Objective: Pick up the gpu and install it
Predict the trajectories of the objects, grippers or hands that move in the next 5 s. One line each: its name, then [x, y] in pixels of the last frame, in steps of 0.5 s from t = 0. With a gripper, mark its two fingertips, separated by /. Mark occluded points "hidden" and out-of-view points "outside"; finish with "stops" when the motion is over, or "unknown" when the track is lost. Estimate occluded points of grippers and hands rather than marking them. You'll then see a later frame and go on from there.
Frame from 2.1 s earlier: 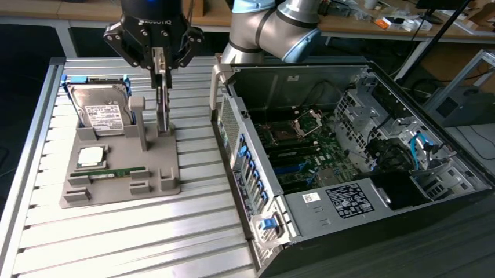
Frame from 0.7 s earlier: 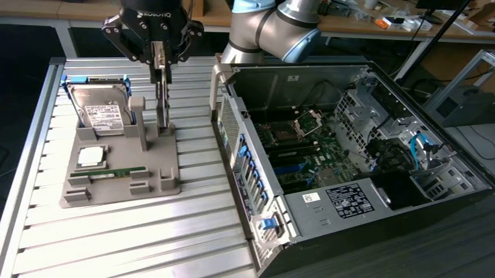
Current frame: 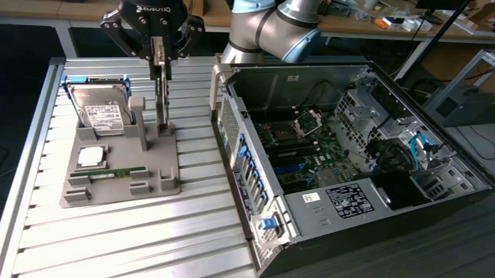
graphics card: [162, 88] [162, 86] [162, 84] [162, 82] [161, 79] [161, 77] [161, 76] [160, 74] [160, 72] stops
gripper: [171, 78]/[160, 78] [171, 76]/[160, 76] [171, 74]/[160, 74] [171, 72]/[160, 72] [171, 70]/[160, 70] [171, 68]/[160, 68] [171, 67]/[159, 67] [171, 65]/[159, 65] [170, 63]/[159, 63] stops

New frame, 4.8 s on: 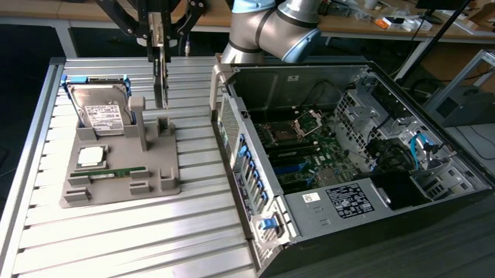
graphics card: [160, 69] [161, 69] [162, 69] [163, 70] [164, 70] [166, 70] [167, 70] [169, 70] [171, 70] [173, 70] [175, 70]
gripper: [170, 60]/[159, 60] [170, 60]/[159, 60] [170, 60]/[159, 60] [172, 62]/[161, 62] [175, 62]/[163, 62] [176, 62]/[165, 62] [177, 62]/[166, 62] [179, 62]/[167, 62] [181, 62]/[169, 62] stops

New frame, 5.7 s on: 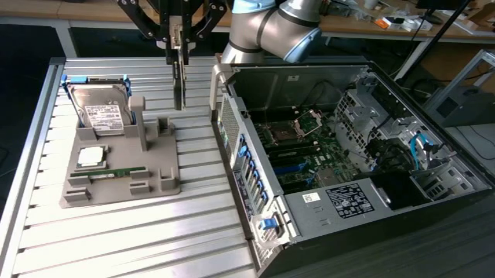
graphics card: [179, 70] [181, 70] [183, 70] [184, 70] [187, 70] [189, 70] [191, 70] [193, 70] [195, 70] stops
gripper: [187, 62]/[176, 62] [189, 62]/[178, 62] [191, 62]/[180, 62] [193, 62]/[182, 62] [195, 62]/[184, 62] [197, 62]/[186, 62] [199, 62]/[188, 62] [200, 62]/[190, 62] [203, 62]/[192, 62] [205, 62]/[194, 62] [206, 62]/[196, 62]

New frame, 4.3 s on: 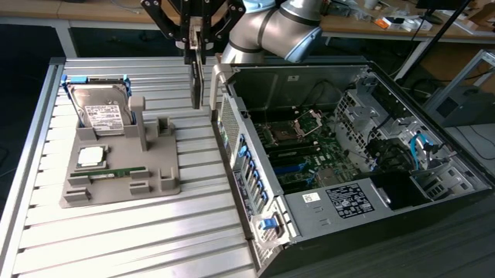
graphics card: [196, 70] [198, 70] [201, 70] [212, 70] [224, 70] [226, 70] [228, 70] [230, 70] [233, 70] [235, 71] [237, 71]
gripper: [204, 62]/[193, 62] [206, 62]/[195, 62] [208, 62]/[197, 62] [217, 62]/[207, 61] [231, 62]/[221, 62] [233, 62]/[223, 62] [235, 62]/[225, 62] [236, 62]/[226, 62] [238, 62]/[228, 62] [241, 62]/[231, 62] [243, 62]/[233, 62]

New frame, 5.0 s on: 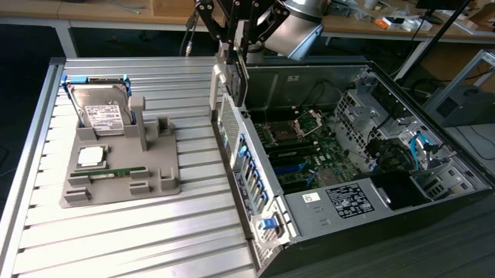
graphics card: [237, 71] [240, 71] [244, 71] [247, 72] [249, 72] [251, 72] [253, 73] [254, 73] [256, 73] stops
gripper: [243, 62]/[233, 62] [246, 62]/[236, 62] [250, 62]/[240, 62] [252, 62]/[242, 62] [254, 62]/[244, 62] [256, 62]/[246, 62] [258, 62]/[248, 62] [259, 62]/[250, 62] [261, 63]/[252, 63] [263, 64]/[254, 63] [266, 64]/[257, 64]

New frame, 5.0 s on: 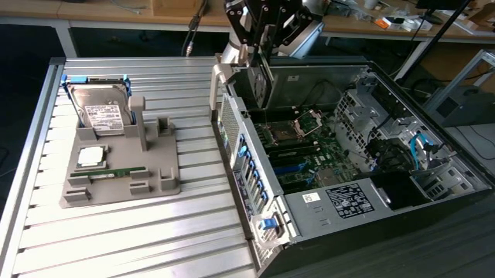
graphics card: [259, 74] [261, 75] [264, 76] [266, 76] [268, 77] [270, 78] [271, 79] [273, 81] [275, 82] stops
gripper: [266, 64]/[257, 64] [268, 65]/[259, 65] [270, 65]/[260, 65] [272, 66]/[262, 66] [274, 67]/[264, 67] [275, 68]/[266, 68] [276, 69]/[267, 69] [277, 70]/[268, 69] [279, 70]/[270, 70] stops

